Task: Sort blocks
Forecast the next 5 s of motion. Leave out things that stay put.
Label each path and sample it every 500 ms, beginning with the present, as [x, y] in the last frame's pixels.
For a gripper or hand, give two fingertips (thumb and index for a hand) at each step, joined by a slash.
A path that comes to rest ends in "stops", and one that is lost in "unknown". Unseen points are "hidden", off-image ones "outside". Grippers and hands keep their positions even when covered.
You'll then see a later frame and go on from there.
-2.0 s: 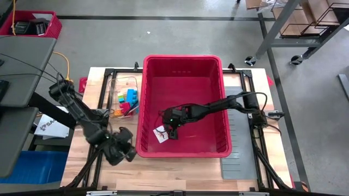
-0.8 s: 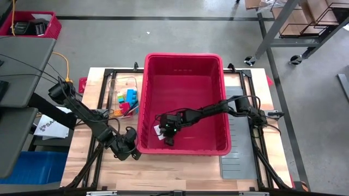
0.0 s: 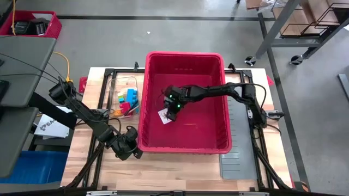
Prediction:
small white printed card: [166, 116] [166, 117] [166, 117] [171, 111] [176, 105] hidden [187, 99] stops
human hand on the right: outside outside outside outside outside [296, 58]/[295, 62] [264, 35]/[263, 40] outside outside outside outside
robot's left gripper: [142, 149]/[142, 149] [137, 158]/[137, 158] [137, 145]/[137, 145] [155, 133]/[155, 133] [154, 138]/[154, 138] [153, 140]/[153, 140] [161, 116]/[161, 116] [173, 97]/[173, 97] [177, 105]/[177, 105] [182, 103]/[182, 103] [184, 104]/[184, 104]
robot's right gripper: [166, 114]/[166, 114] [167, 109]/[168, 106] [164, 120]/[164, 120] [164, 123]/[164, 123] [170, 112]/[170, 112] [182, 105]/[182, 105] [181, 94]/[181, 94] [192, 83]/[192, 83] [191, 81]/[191, 81] [189, 92]/[189, 92] [191, 87]/[191, 87]

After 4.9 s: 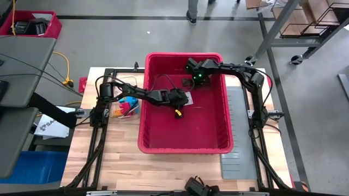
robot's right gripper: [192, 88]/[192, 88] [188, 89]/[188, 89] [194, 89]/[195, 89] [185, 93]/[190, 91] [184, 100]/[189, 97] [182, 102]/[185, 101] [182, 103]/[185, 102] [184, 90]/[187, 89] [186, 89]/[189, 88] [186, 96]/[190, 95] [182, 101]/[186, 100]

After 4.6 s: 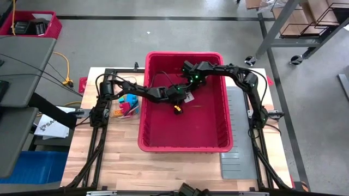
large red plastic bin: [185, 102] [185, 105] [184, 109] stops
small white printed card: [187, 96] [186, 99] [185, 102] [184, 102] [183, 101] hidden hidden hidden hidden [121, 94] [121, 95]
robot's left gripper: [181, 101]/[181, 101] [181, 108]/[181, 108] [181, 109]/[181, 109] [182, 107]/[182, 107] [182, 103]/[182, 103] [181, 97]/[181, 97] [181, 83]/[181, 83] [166, 73]/[166, 73] [143, 76]/[143, 76] [128, 82]/[128, 82] [143, 71]/[143, 71]
robot's right gripper: [186, 96]/[189, 95] [182, 102]/[186, 101] [182, 106]/[184, 105] [181, 108]/[181, 108] [180, 108]/[180, 108] [178, 104]/[178, 104] [175, 91]/[175, 91] [158, 81]/[158, 81] [138, 81]/[138, 81] [134, 85]/[134, 85] [142, 64]/[142, 64]

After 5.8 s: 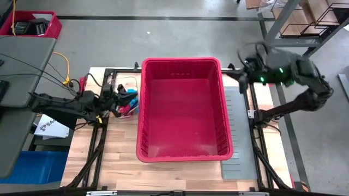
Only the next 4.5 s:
robot's left gripper: [138, 94]/[138, 94] [142, 100]/[142, 100] [145, 109]/[145, 109] [142, 111]/[142, 111] [137, 102]/[137, 102] [132, 101]/[132, 101] [136, 106]/[136, 106] stops
robot's right gripper: [224, 73]/[224, 73] [211, 100]/[211, 100] [221, 103]/[221, 103] [220, 104]/[220, 104] [221, 103]/[221, 103] [220, 106]/[220, 106] [220, 111]/[220, 111] stops

